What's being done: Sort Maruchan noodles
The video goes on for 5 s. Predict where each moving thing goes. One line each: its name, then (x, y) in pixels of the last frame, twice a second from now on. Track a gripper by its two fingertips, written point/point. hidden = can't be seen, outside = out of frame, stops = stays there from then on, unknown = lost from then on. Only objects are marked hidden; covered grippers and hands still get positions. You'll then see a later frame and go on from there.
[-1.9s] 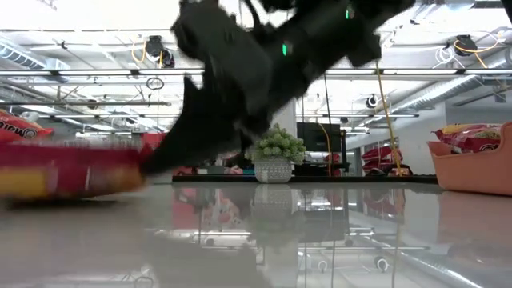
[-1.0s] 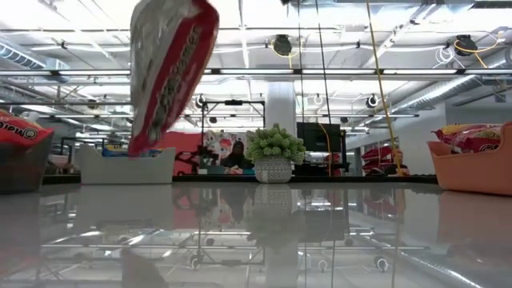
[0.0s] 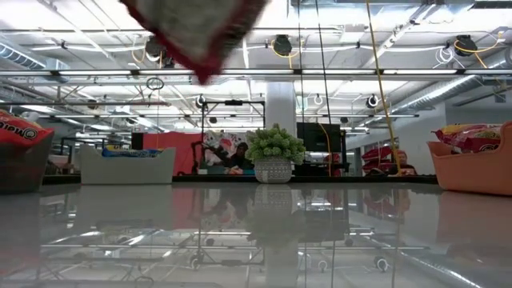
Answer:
dark red Maruchan noodle packet: (194, 8) (198, 14) (198, 16) (207, 32) (203, 33) (200, 34) (205, 30) (202, 34) (226, 36) (340, 4) (488, 38)
robot's left gripper: outside outside outside (215, 13)/(205, 10) (214, 15)/(203, 11) (214, 13)/(203, 9) (217, 7)/outside (211, 15)/(200, 5) (207, 8)/outside outside outside
robot's right gripper: outside outside outside outside outside/(248, 2) outside/(226, 22) outside/(223, 17) (214, 2)/(222, 13) (235, 0)/(239, 11) outside outside/(505, 16)

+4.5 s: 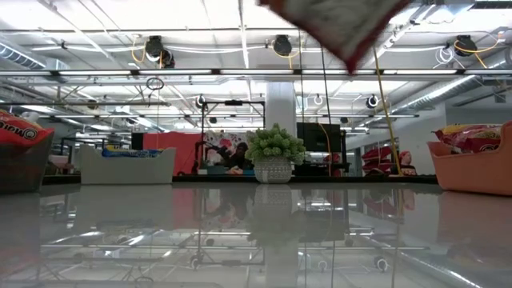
dark red Maruchan noodle packet: (340, 4) (488, 38) (464, 47) (470, 72) (467, 83) (488, 106) (495, 106) (490, 106) (484, 106) (487, 109) (493, 109)
robot's left gripper: outside outside outside outside outside outside outside outside outside (171, 1)/outside (170, 1)/outside
robot's right gripper: outside outside/(505, 16) (476, 30)/(468, 35) (477, 57)/(468, 60) (473, 73)/(463, 74) outside outside outside (509, 100)/(502, 107) (506, 73)/(503, 86) (467, 63)/(468, 84)

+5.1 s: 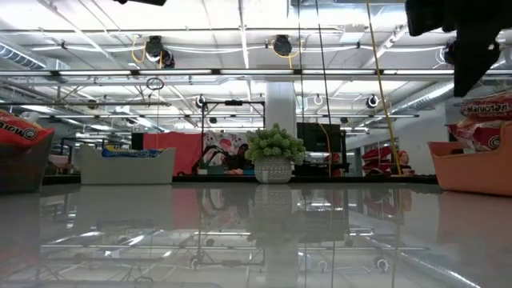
robot's left gripper: outside outside outside (150, 9)/(147, 7) (109, 7)/(103, 3) (106, 26)/(100, 24) (103, 32)/(97, 28) (86, 26)/(78, 22) (81, 19)/(72, 14) (87, 31)/(78, 27) (87, 39)/(78, 35)
robot's right gripper: (462, 69)/(461, 91) (382, 92)/(376, 106) (338, 62)/(337, 63) (337, 75)/(337, 75) (369, 58)/(369, 59) (391, 75)/(391, 75) (399, 48)/(398, 48) (400, 58)/(400, 58) (398, 60)/(398, 60) (401, 61)/(400, 61) (403, 68)/(403, 68)

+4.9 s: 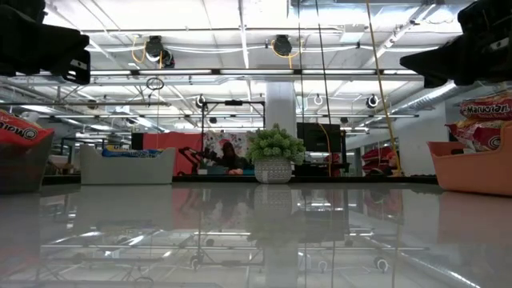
robot's left gripper: (86, 40)/(78, 36) (87, 29)/(78, 25) (87, 37)/(79, 33) (100, 50)/(93, 47) (110, 58)/(104, 55) stops
robot's right gripper: (401, 69)/(401, 69) (402, 77)/(402, 77) stops

